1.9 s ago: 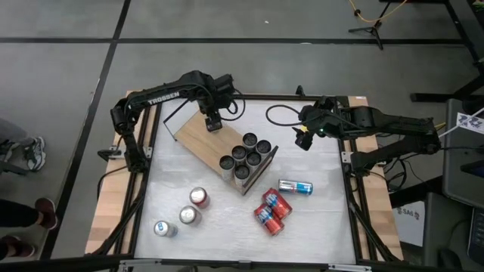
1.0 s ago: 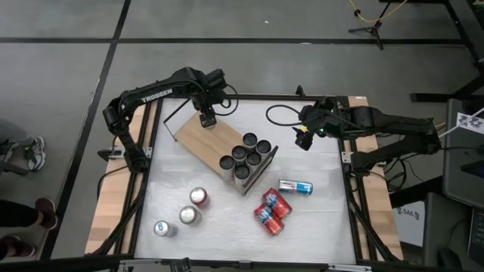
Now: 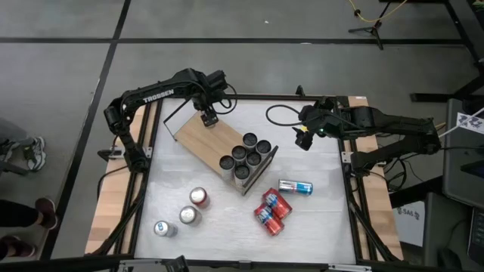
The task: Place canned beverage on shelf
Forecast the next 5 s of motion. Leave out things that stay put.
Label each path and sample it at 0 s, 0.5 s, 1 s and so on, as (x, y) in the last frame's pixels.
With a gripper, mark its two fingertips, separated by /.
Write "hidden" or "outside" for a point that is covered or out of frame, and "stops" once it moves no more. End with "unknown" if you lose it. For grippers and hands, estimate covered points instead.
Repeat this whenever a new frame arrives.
robot's left gripper: (204, 107)/(209, 118) (203, 105)/(211, 118) (201, 107)/(213, 117) (201, 108)/(214, 117) (202, 110)/(213, 116) (202, 107)/(210, 114) (201, 104)/(207, 112) stops

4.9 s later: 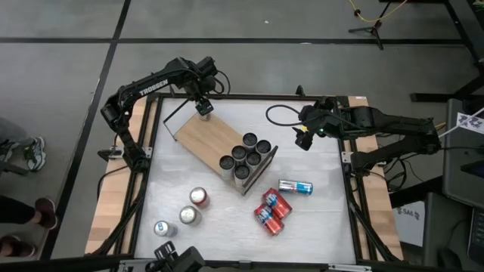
robot's left gripper: (198, 100)/(204, 109) (197, 101)/(203, 110) (196, 101)/(203, 111) (196, 100)/(204, 112) (197, 99)/(205, 111) (203, 93)/(211, 105) (215, 83)/(224, 94) (232, 79)/(240, 91) (238, 85)/(245, 98) stops
robot's right gripper: (293, 127)/(303, 111) (293, 127)/(303, 111) (293, 127)/(303, 111) (293, 127)/(303, 111) (293, 127)/(303, 111) (293, 127)/(303, 111) (293, 127)/(303, 111) (295, 152)/(300, 136) (305, 185)/(308, 169) (302, 193)/(305, 178) (300, 193)/(302, 178)

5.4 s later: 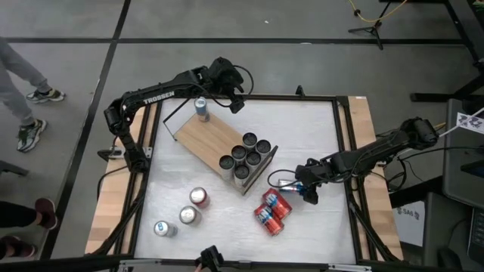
slim blue and silver can: (296, 187) (295, 187) (295, 183) (290, 182) (283, 177) (272, 164) (261, 149) (259, 147) stops
robot's left gripper: (239, 86)/(246, 100) (239, 86)/(246, 99) (239, 86)/(246, 100) (243, 88)/(250, 102) (246, 85)/(251, 101) (242, 92)/(244, 111) (243, 124)/(237, 144) (244, 124)/(241, 146) (248, 126)/(246, 149) (253, 128)/(251, 150) (254, 128)/(253, 150)
robot's right gripper: (299, 195)/(301, 180) (301, 194)/(303, 180) (301, 192)/(303, 182) (300, 191)/(301, 180) (292, 186)/(293, 174) (278, 173)/(279, 161) (264, 161)/(265, 148) (260, 158)/(260, 146) stops

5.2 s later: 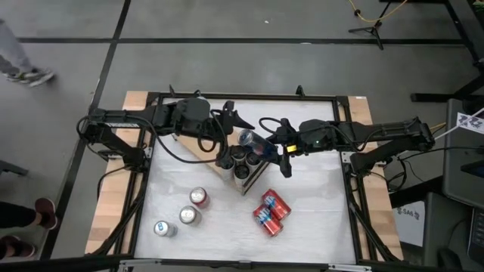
slim blue and silver can: (258, 144) (257, 144) (257, 143) (256, 143) (230, 126) (203, 109) (194, 110) (195, 116) stops
robot's left gripper: (254, 129)/(253, 149) (254, 132)/(253, 146) (254, 131)/(252, 145) (252, 129)/(251, 143) (232, 104)/(235, 118) (198, 93)/(204, 103) (194, 105)/(200, 113) (195, 116)/(201, 125) (196, 113)/(202, 121) stops
robot's right gripper: (258, 156)/(259, 144) (258, 156)/(260, 142) (258, 156)/(259, 142) (258, 159)/(260, 140) (275, 145)/(278, 125) (293, 132)/(299, 112) (291, 134)/(297, 115) (291, 135)/(297, 115) (291, 135)/(297, 115) (291, 135)/(297, 116) (291, 141)/(295, 121)

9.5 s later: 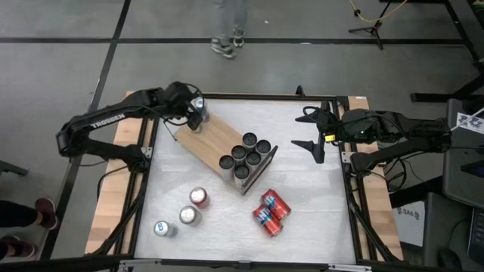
robot's left gripper: (189, 107)/(199, 115) (190, 113)/(201, 117) (183, 115)/(194, 119) (185, 113)/(197, 118) (188, 114)/(199, 119) (189, 113)/(198, 118) stops

